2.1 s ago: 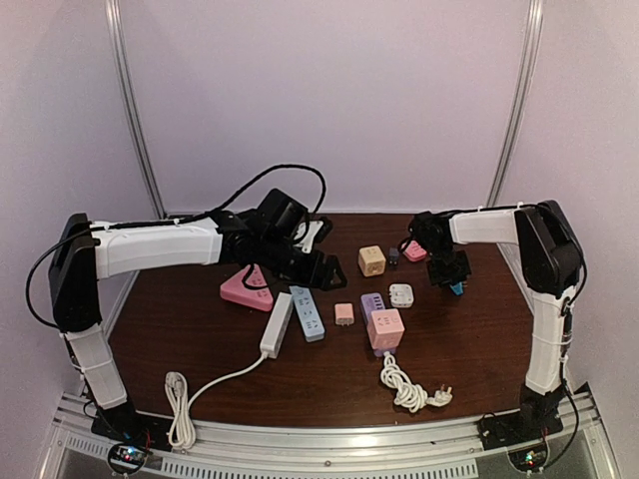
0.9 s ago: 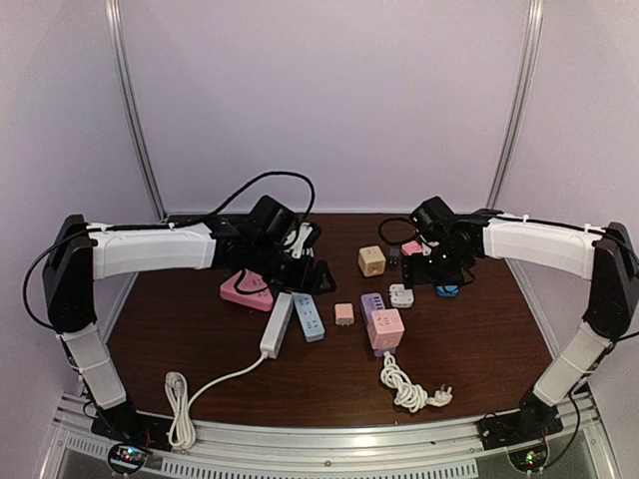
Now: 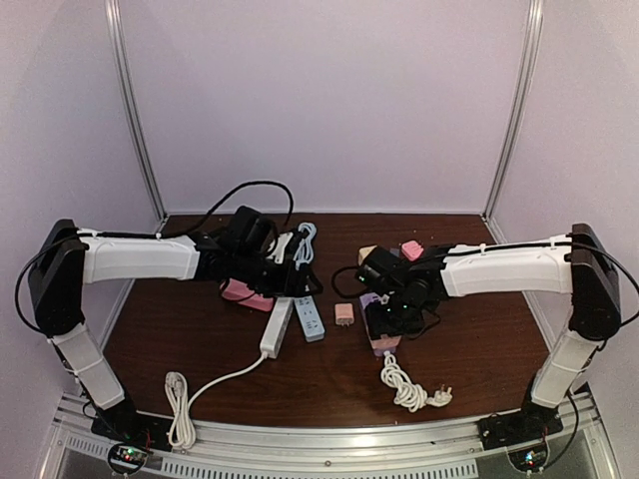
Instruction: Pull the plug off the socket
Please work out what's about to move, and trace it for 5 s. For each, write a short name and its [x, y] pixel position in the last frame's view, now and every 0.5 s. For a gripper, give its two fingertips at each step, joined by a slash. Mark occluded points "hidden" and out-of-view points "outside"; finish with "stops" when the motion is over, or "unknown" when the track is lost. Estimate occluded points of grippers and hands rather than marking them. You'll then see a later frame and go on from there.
pink cube socket adapter: [385, 328] [385, 323] [378, 316] [372, 311] [370, 307] [370, 300] [378, 295] [390, 282] [410, 272] [424, 285] [430, 298]
purple power strip with white cord: [378, 324] [376, 316] [364, 306] [357, 300] [355, 294] [355, 288] [356, 293] [361, 298] [369, 297] [364, 302] [360, 306]
robot's left gripper: [298, 291]/[322, 290] [319, 302]/[340, 294] [336, 289]/[356, 279] [345, 284]/[355, 279] [347, 275]/[353, 271] [344, 266]/[351, 263] [351, 269]/[358, 266] [356, 279]/[363, 277] [363, 278]/[370, 275] [350, 287]/[362, 283] [345, 289]/[366, 284]
robot's right gripper: [372, 332]/[396, 329] [374, 329]/[398, 322] [367, 321]/[389, 313] [360, 317]/[381, 309] [359, 312]/[381, 305] [360, 305]/[382, 297] [370, 300]/[393, 292] [381, 285]/[405, 280] [399, 278]/[423, 277] [412, 285]/[434, 288] [418, 295]/[439, 299]

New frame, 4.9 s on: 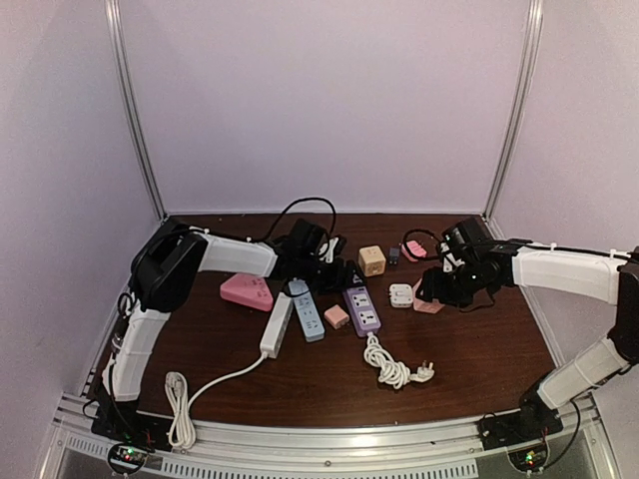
pink cube socket adapter: [429, 296] [431, 307] [433, 314] [440, 316] [447, 317] stops
robot's left gripper: [346, 289]/[365, 284] [339, 286]/[365, 283] [332, 285]/[359, 283] [327, 268]/[356, 266] [316, 257]/[346, 257] [270, 244]/[302, 246] [171, 237]/[206, 234] [150, 239]/[185, 236] [136, 253]/[171, 251] [127, 270]/[161, 266] [131, 260]/[165, 258]
robot's right gripper: [418, 294]/[439, 299] [419, 306]/[437, 315] [421, 308]/[436, 319] [425, 311]/[447, 326] [433, 307]/[461, 322] [447, 275]/[478, 289] [462, 245]/[495, 254] [470, 233]/[502, 243] [482, 236]/[513, 247] [495, 232]/[527, 243] [486, 265]/[519, 270]

